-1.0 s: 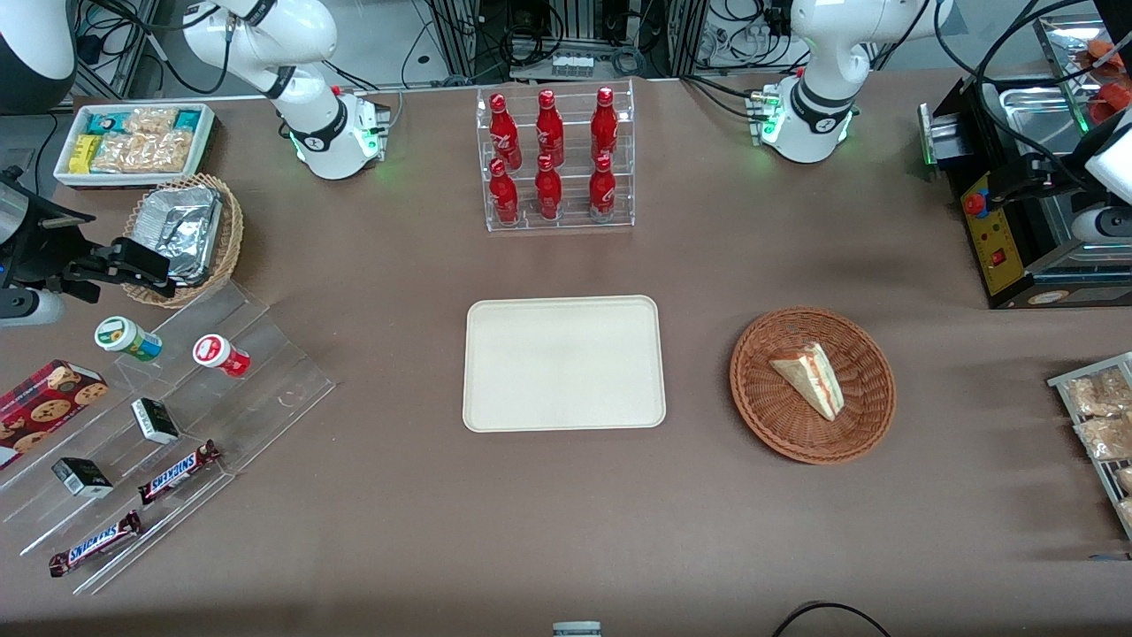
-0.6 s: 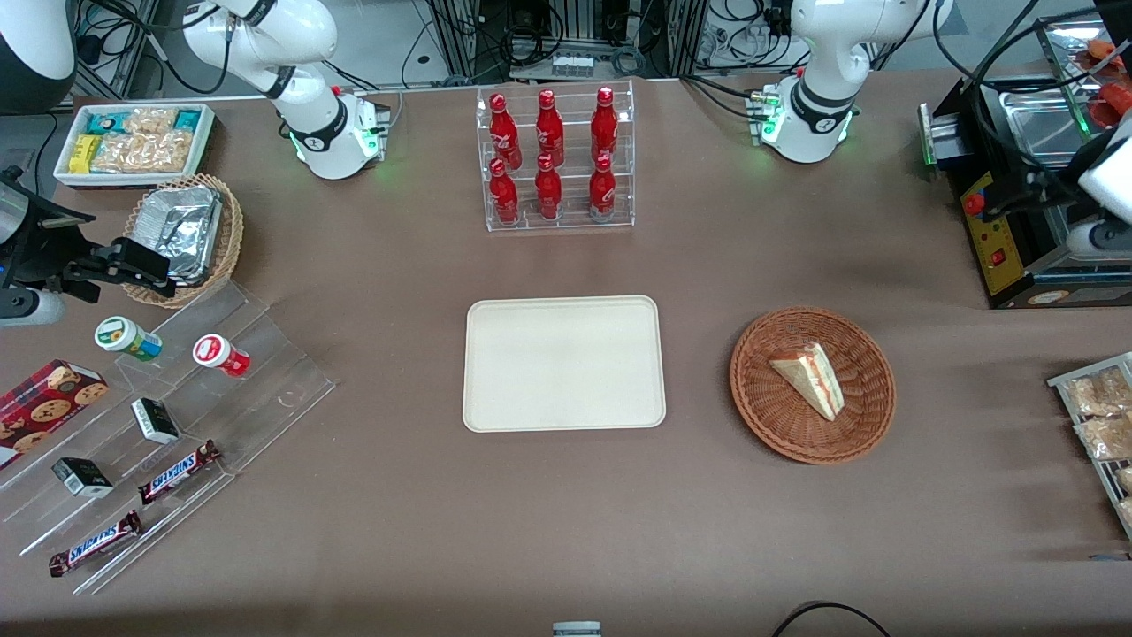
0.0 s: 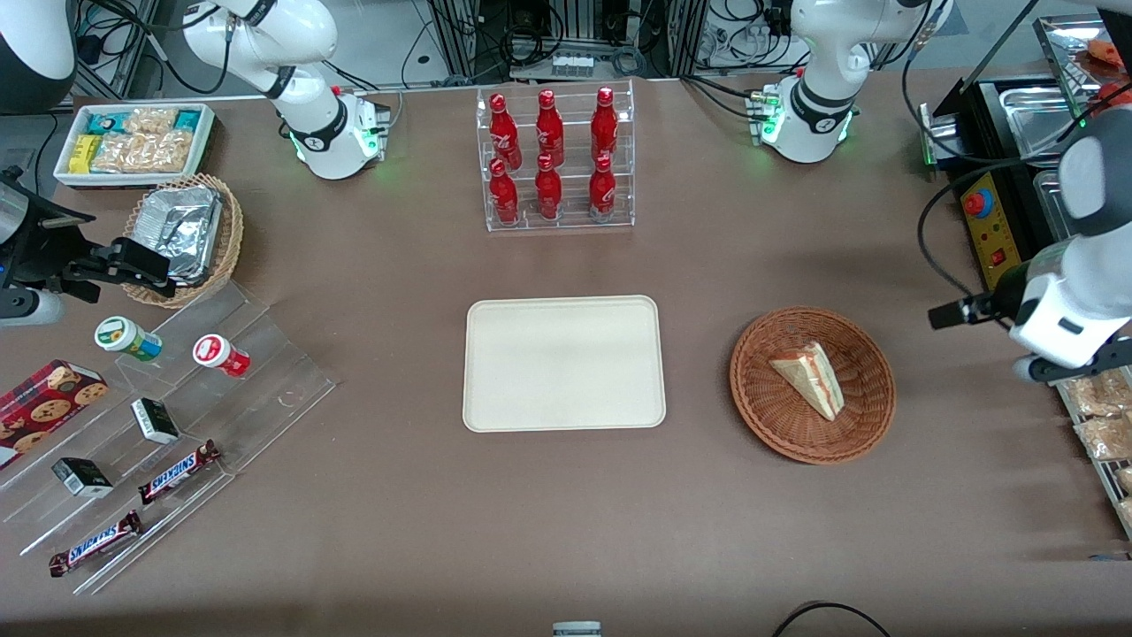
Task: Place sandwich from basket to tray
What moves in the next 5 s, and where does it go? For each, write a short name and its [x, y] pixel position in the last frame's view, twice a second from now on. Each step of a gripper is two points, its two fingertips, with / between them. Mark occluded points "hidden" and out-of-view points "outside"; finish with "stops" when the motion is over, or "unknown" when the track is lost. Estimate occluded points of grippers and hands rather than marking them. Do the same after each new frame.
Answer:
triangular sandwich: [810, 379] [810, 379] [810, 379] [810, 379] [811, 379] [811, 380] [778, 377] [707, 369] [635, 361] [607, 358] [586, 355]
gripper: [935, 320]/[998, 306] [865, 354]/[913, 327] [819, 372]/[859, 342] [805, 373]/[841, 343] [793, 373]/[826, 342] [801, 374]/[815, 360] [800, 353]/[807, 347] [716, 341]/[724, 337] [626, 329]/[634, 327] [592, 325]/[600, 324] [584, 328]/[590, 327]

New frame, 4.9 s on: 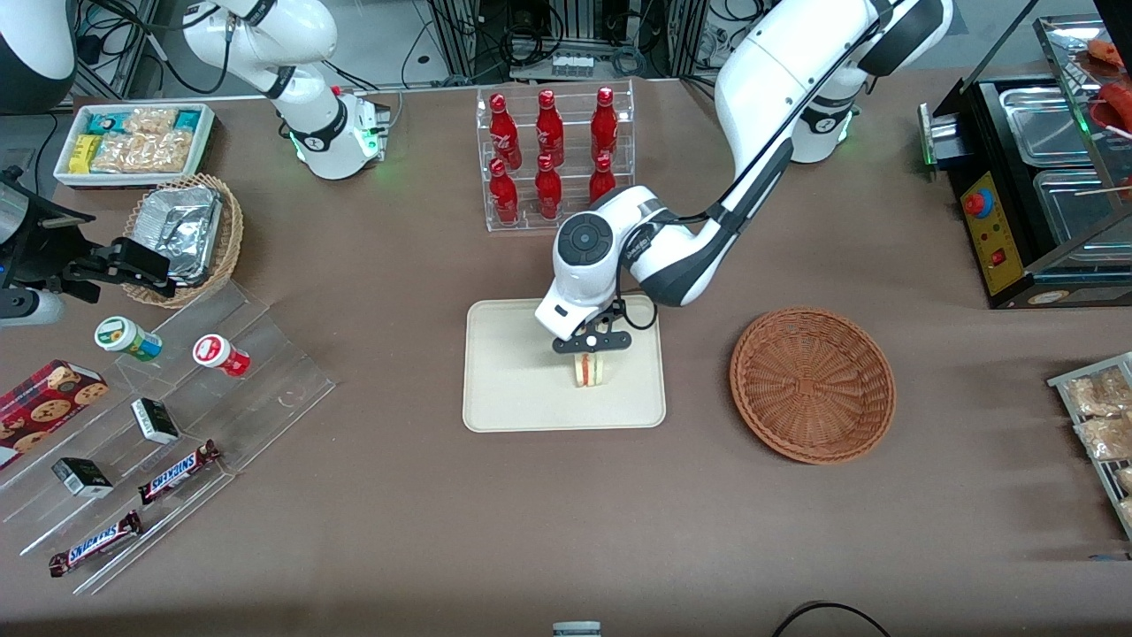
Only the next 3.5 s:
gripper: [584, 328]/[591, 327] [575, 332]/[593, 330] [571, 324]/[622, 317] [637, 315]/[693, 298] [743, 307]/[805, 288] [846, 286]/[916, 273] [943, 257]/[1017, 250] [1016, 226]/[1092, 221]

